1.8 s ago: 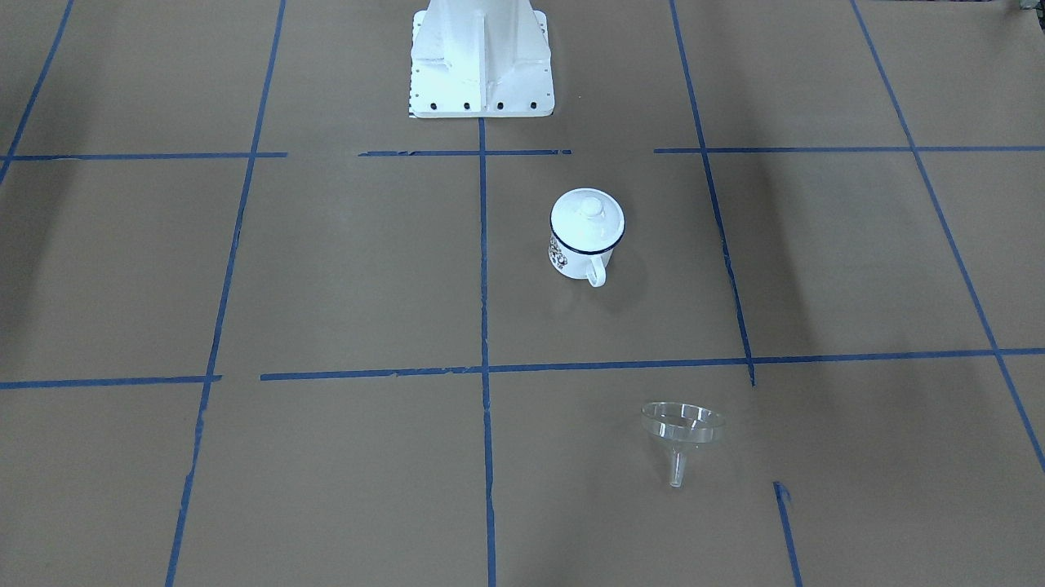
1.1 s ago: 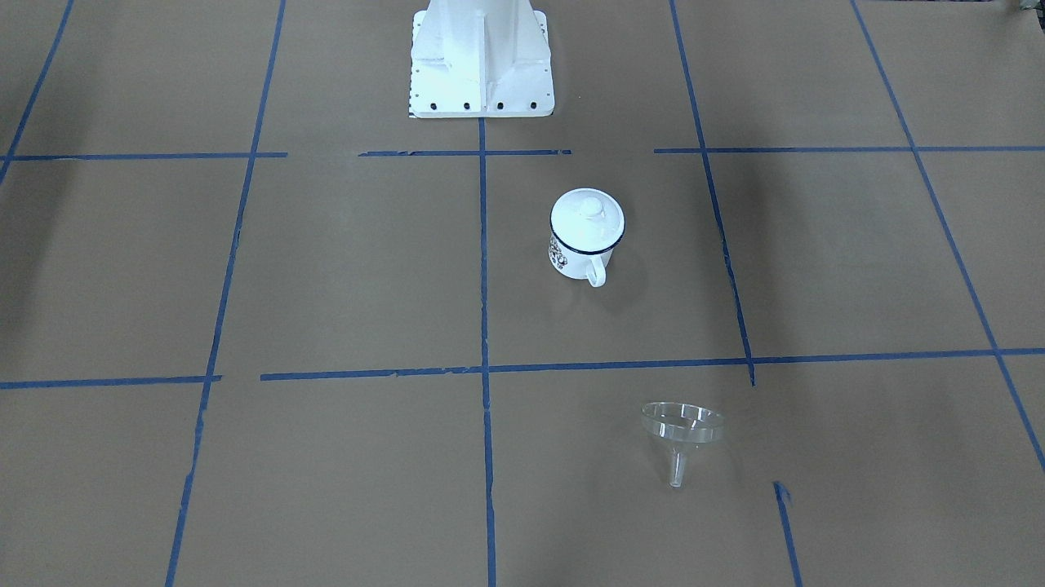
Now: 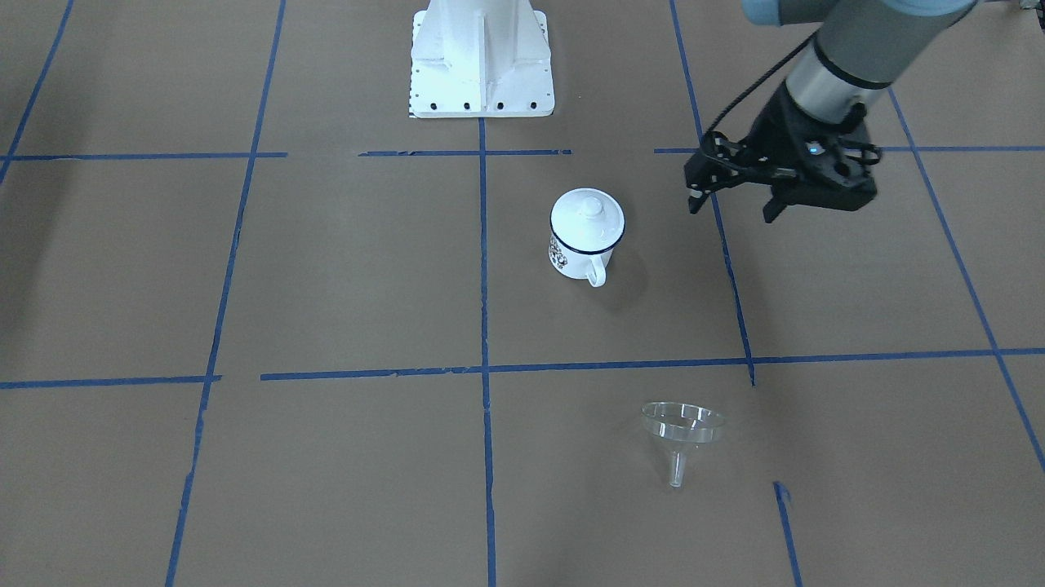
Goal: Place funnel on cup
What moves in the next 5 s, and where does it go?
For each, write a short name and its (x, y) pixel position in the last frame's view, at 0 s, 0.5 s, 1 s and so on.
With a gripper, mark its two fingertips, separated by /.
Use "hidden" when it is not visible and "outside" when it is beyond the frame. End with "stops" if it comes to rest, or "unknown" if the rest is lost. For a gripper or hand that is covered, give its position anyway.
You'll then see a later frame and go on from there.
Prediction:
white round lid: (588, 215) (588, 215) (588, 215) (588, 215) (590, 214) (594, 211) (599, 208) (618, 211) (671, 230) (694, 247) (697, 255)
robot's left gripper: (768, 220)/(699, 210) (667, 203)/(602, 197) (629, 209)/(570, 209) (617, 211)/(565, 211) (610, 210)/(569, 211) (608, 212)/(575, 212) (600, 207)/(578, 206) (641, 195)/(617, 196) (700, 215)/(678, 214) (710, 240)/(689, 240) (711, 250)/(688, 250)

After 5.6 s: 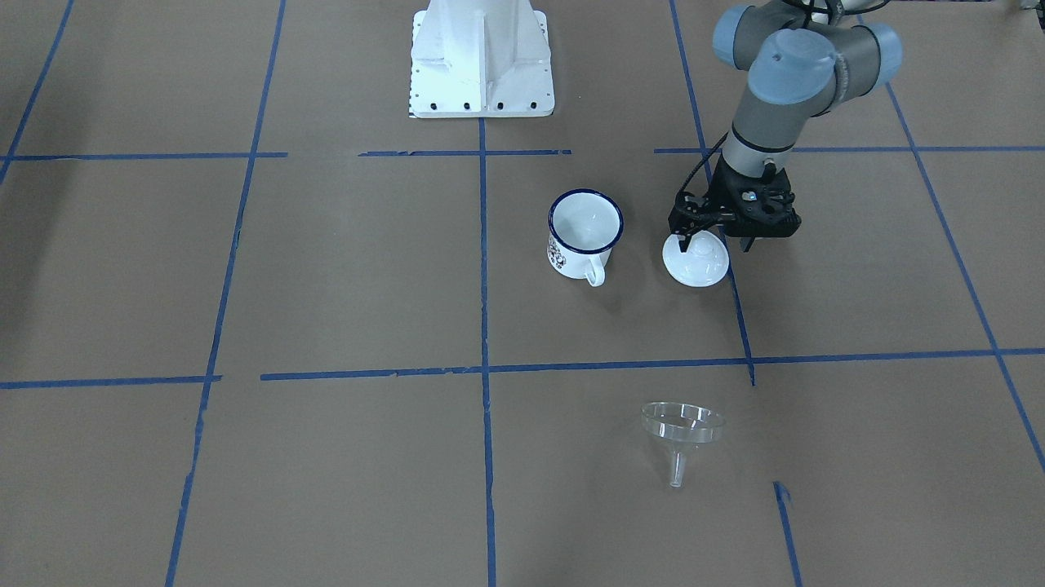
clear plastic funnel: (681, 435) (681, 435) (681, 435) (681, 435) (684, 434) (694, 430) (715, 430) (700, 363) (678, 285) (656, 207) (634, 184)
robot's left gripper: (753, 260)/(695, 262) (745, 304)/(699, 327) (694, 368)/(666, 406) (682, 392)/(655, 431) (692, 417)/(669, 451) (691, 442)/(685, 450) (722, 441)/(719, 445) (726, 363)/(723, 367) (710, 284)/(705, 287) (634, 211)/(627, 214) (603, 179)/(596, 182)

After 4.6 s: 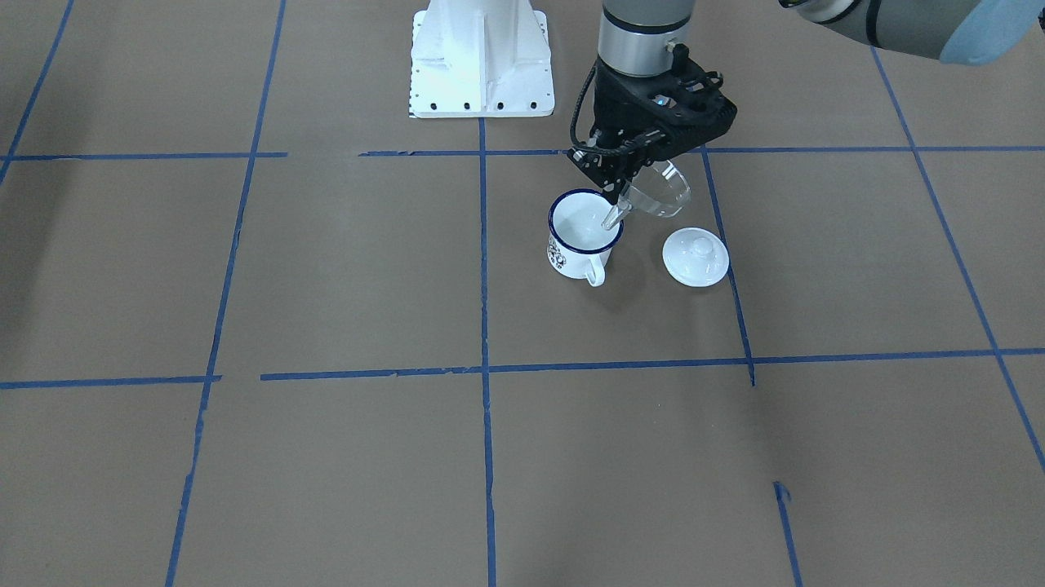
clear plastic funnel: (651, 191) (630, 182) (609, 175) (598, 190) (589, 208) stops
robot's left gripper: (621, 200)/(614, 203) (601, 179)/(594, 181) (576, 188)/(569, 190) (564, 207)/(557, 209) (580, 200)/(534, 212) (594, 188)/(532, 196) (683, 231)/(614, 229) (902, 268)/(823, 260) outside/(1012, 238) outside outside

